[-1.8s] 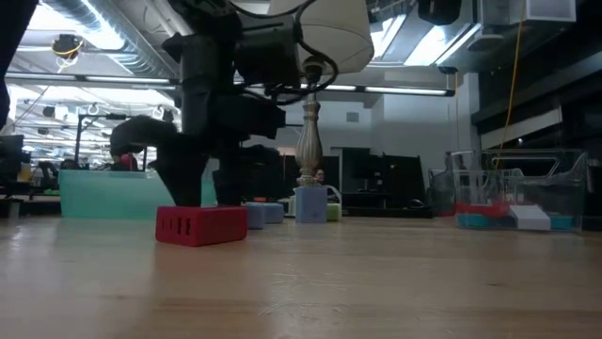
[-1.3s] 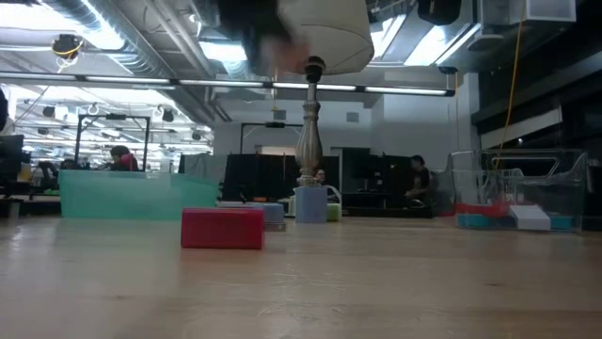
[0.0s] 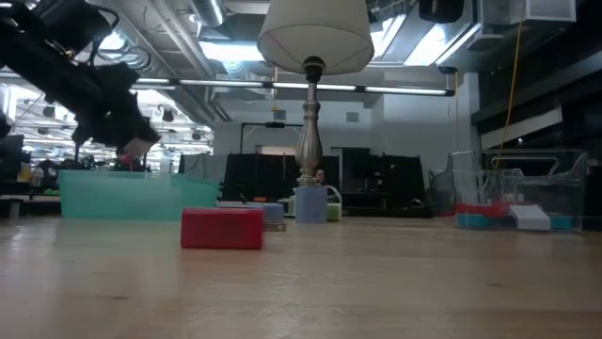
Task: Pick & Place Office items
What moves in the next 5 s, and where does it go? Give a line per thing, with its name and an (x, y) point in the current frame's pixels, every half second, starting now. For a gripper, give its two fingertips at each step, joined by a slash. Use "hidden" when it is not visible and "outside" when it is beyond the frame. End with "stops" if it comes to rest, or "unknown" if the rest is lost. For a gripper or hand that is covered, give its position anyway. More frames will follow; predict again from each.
pink charger block: (137, 146) (154, 185) (164, 208) stops
red charger block: (222, 228) (222, 228) (222, 228) (222, 228) (222, 228) (222, 228) (222, 228) (269, 191) hidden hidden hidden
robot's left gripper: (147, 152)/(157, 144) (152, 150)/(172, 131) (172, 113)/(177, 76) (191, 86)/(177, 42) (225, 138)/(205, 108) (226, 195)/(218, 196) (224, 230)/(209, 242) (262, 214)/(272, 203) outside outside outside

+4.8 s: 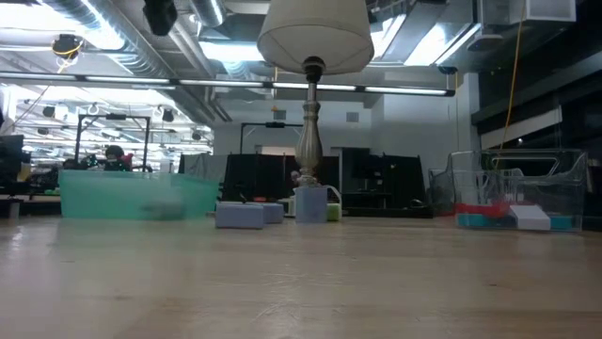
red charger block: hidden hidden (160, 16) (152, 8) (150, 10) (150, 12) (149, 9) (145, 16) (138, 39) (129, 66) (121, 97)
robot's left gripper: outside outside (174, 35)/(168, 2) (165, 23)/outside (166, 28)/outside (164, 33)/(163, 3) (164, 31)/(161, 0) (164, 9)/outside (156, 41)/(151, 11) (120, 113)/(126, 99) (116, 122)/(125, 112)
robot's right gripper: outside outside outside outside outside outside outside outside outside (515, 4)/(489, 29) (536, 11)/(502, 38)

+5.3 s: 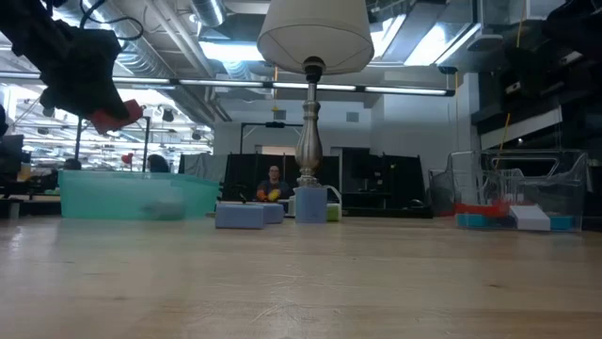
red charger block: (116, 115) (116, 119) (118, 157) (122, 178) (127, 199) (129, 207) stops
lavender charger block: (240, 217) (240, 217) (240, 217) (240, 217) (240, 217) (240, 217) (240, 217) (240, 217) (237, 217) (233, 218) (242, 141)
lavender charger block: (262, 213) (262, 213) (262, 213) (262, 213) (262, 213) (262, 213) (262, 213) (262, 213) (273, 209) (284, 204) (284, 204)
robot's left gripper: (116, 130)/(126, 122) (114, 134)/(124, 126) (113, 170)/(129, 164) (123, 169)/(141, 164) (145, 158)/(173, 142) (197, 102)/(198, 76) (262, 160)/(249, 148) (247, 202)/(236, 205) (248, 205)/(242, 207) (233, 238)/(227, 244) (298, 188)/(308, 170)
robot's right gripper: (543, 25)/(506, 51) (542, 40)/(506, 64) stops

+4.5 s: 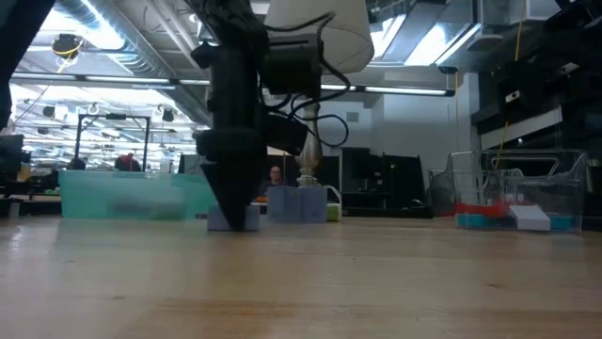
lavender charger block: (233, 218) (242, 141) (251, 64) (244, 19) (176, 102) (154, 171) (148, 179) (146, 196) stops
robot's left gripper: (233, 238)/(227, 244) (298, 188)/(308, 170) outside (259, 8)/outside (154, 90)/(165, 89) (163, 178)/(176, 172) (159, 176)/(173, 169) (171, 170)/(192, 154) (224, 146)/(237, 123) (280, 160)/(281, 155) (285, 180)/(269, 184)

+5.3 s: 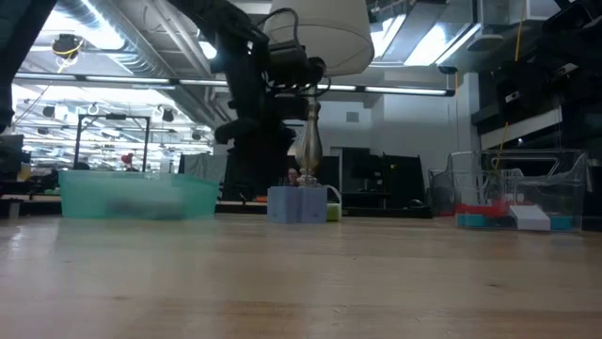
lavender charger block: (284, 204) (283, 204) (310, 136) (337, 68) (277, 105) (218, 143) (158, 181) (161, 190) stops
robot's left gripper: (284, 184)/(268, 188) (278, 214)/(264, 217) (300, 200)/(301, 194) (336, 82)/(337, 68) (262, 58)/(265, 45) (158, 159)/(165, 157) (148, 171)/(164, 170) (213, 137)/(232, 117) (258, 128)/(280, 109) (320, 159)/(348, 144) (303, 160)/(335, 149)

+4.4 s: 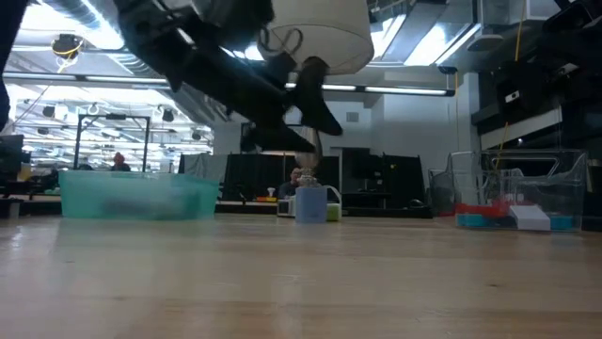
lavender charger block: (311, 204) (311, 204) (311, 204) (311, 204) (311, 204) (319, 203) (336, 181) (272, 139) (168, 115) (130, 172) (129, 186)
robot's left gripper: (316, 149)/(342, 133) (308, 152)/(339, 140) (280, 181)/(310, 174) (292, 212)/(319, 205) (302, 218)/(328, 211) (327, 214)/(338, 209) (363, 197)/(371, 188) (308, 135)/(316, 127) (175, 125)/(180, 123) (145, 175)/(152, 173) (193, 143)/(205, 127)

